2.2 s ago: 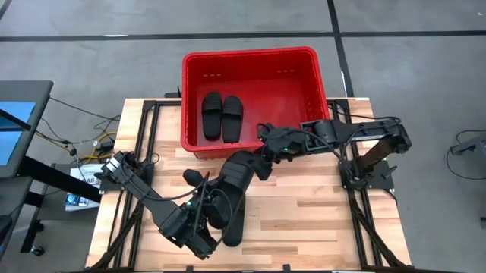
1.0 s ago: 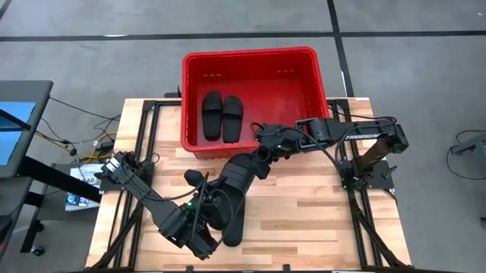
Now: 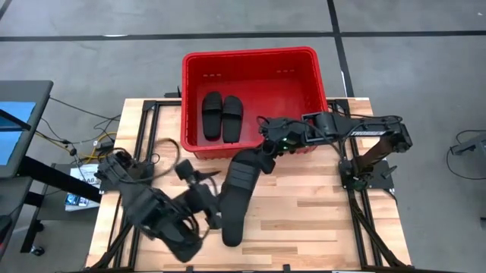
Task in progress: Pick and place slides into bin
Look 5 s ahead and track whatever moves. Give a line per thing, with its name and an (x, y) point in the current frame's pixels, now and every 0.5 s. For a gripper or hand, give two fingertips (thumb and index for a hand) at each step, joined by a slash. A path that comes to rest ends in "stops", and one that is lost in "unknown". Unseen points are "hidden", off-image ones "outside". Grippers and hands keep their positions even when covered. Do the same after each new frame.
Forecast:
black slide sandal: (237, 185) (246, 161) (253, 107) (260, 77) (263, 90) (260, 100) (258, 110) (255, 113) stops
robot's left gripper: (220, 171)/(229, 186) (190, 156)/(200, 173) (172, 126)/(183, 142) (141, 83)/(153, 95) (141, 82)/(153, 95) (143, 85)/(155, 98) stops
robot's right gripper: (254, 151)/(254, 151) (269, 125)/(269, 124) (278, 75)/(278, 75) (277, 47)/(277, 47) (269, 60)/(269, 59) (263, 76)/(263, 76) (259, 83)/(259, 82) (256, 83)/(256, 82) (254, 84)/(254, 84) stops

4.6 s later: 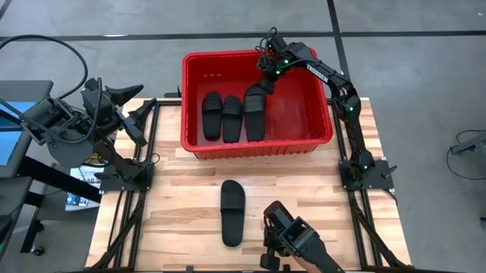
human hand: (289, 255)/(300, 243) (292, 261)/(301, 248) (293, 262)/(305, 246) (295, 263)/(308, 245) (295, 262)/(308, 242) (295, 262)/(307, 242) (295, 262)/(306, 241) outside outside outside outside
robot's left gripper: (144, 86)/(156, 99) (144, 86)/(156, 99) (144, 87)/(156, 99) (144, 87)/(156, 99) (144, 87)/(156, 99) (144, 87)/(156, 99) (144, 87)/(156, 99) (144, 87)/(156, 99) (143, 86)/(155, 99) (141, 84)/(153, 97) (137, 97)/(144, 113)
robot's right gripper: (257, 84)/(257, 84) (257, 86)/(257, 86) (258, 92)/(258, 92) (254, 93)/(254, 92) (257, 92)/(258, 91) (258, 93)/(258, 90) (257, 94)/(258, 91) (256, 95)/(258, 88) (254, 94)/(256, 86) (256, 112)/(256, 104) (264, 154)/(264, 145)

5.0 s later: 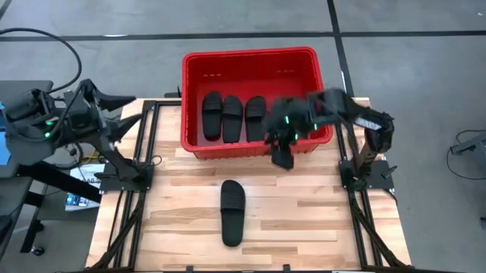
robot's left gripper: (137, 97)/(144, 113) (143, 127)/(145, 143) (148, 157)/(149, 174) (148, 166)/(147, 183) stops
robot's right gripper: (264, 154)/(264, 145) (257, 182)/(261, 173) (243, 200)/(249, 194) (237, 209)/(242, 203) (236, 218)/(240, 211) (236, 218)/(240, 210) (230, 220)/(233, 213) (230, 217)/(233, 211) (231, 220)/(234, 213) (231, 211)/(234, 204) (232, 202)/(233, 200)

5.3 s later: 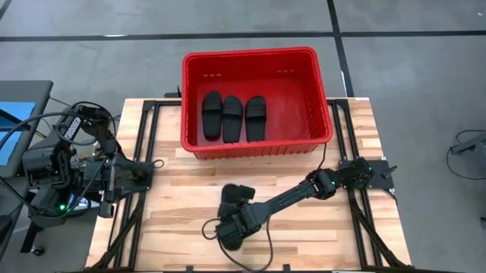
black slide sandal: (232, 217) (232, 224) (244, 175) (268, 110) (276, 83) (274, 81) (276, 91) (277, 100) (278, 105) stops
robot's left gripper: (149, 169)/(148, 186) (149, 169)/(148, 186) (149, 168)/(148, 186) (145, 159)/(147, 177) (145, 135)/(149, 152) (144, 119)/(148, 135) stops
robot's right gripper: (234, 208)/(234, 208) (235, 205)/(235, 205) (252, 155)/(252, 155) (282, 84)/(282, 84) (278, 53)/(278, 53) (275, 68)/(275, 68) (277, 82)/(277, 82) (279, 91)/(279, 91) (279, 96)/(279, 96) stops

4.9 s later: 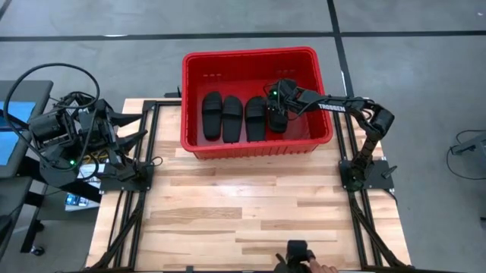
human hand: (308, 271)/(311, 259) (308, 271)/(310, 256) (308, 271)/(308, 256) (308, 271)/(306, 257) (308, 271)/(306, 259) (317, 271)/(320, 266) outside outside outside outside outside
robot's left gripper: (144, 116)/(149, 131) (144, 117)/(149, 132) (144, 117)/(149, 132) (145, 118)/(149, 132) (145, 118)/(149, 132) (144, 117)/(149, 131) (138, 104)/(143, 118) (133, 121)/(128, 140) (70, 197)/(52, 204) (75, 170)/(55, 181) (117, 187)/(99, 197)
robot's right gripper: (278, 99)/(278, 99) (277, 100)/(277, 98) (276, 102)/(277, 98) (276, 103)/(277, 99) (278, 103)/(279, 99) (280, 91)/(281, 86) (295, 67)/(300, 62) (325, 78)/(326, 74) (334, 144)/(329, 137) (360, 164)/(354, 156) (364, 155)/(358, 148)

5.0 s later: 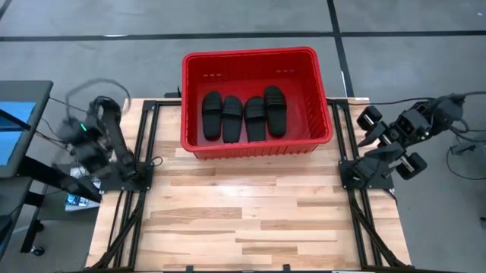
robot's left gripper: (117, 187)/(99, 197) (124, 239)/(105, 245) (151, 198)/(137, 208) (166, 181)/(155, 193) (171, 168)/(163, 181) (177, 170)/(169, 183) (181, 182)/(171, 193) (184, 190)/(175, 201) (185, 190)/(177, 200) (187, 190)/(180, 201) (188, 188)/(182, 198)
robot's right gripper: (364, 155)/(358, 148) (357, 153)/(352, 146) (352, 158)/(347, 151) (335, 180)/(331, 173) (346, 179)/(341, 173) (328, 193)/(324, 188) (319, 197)/(316, 192) stops

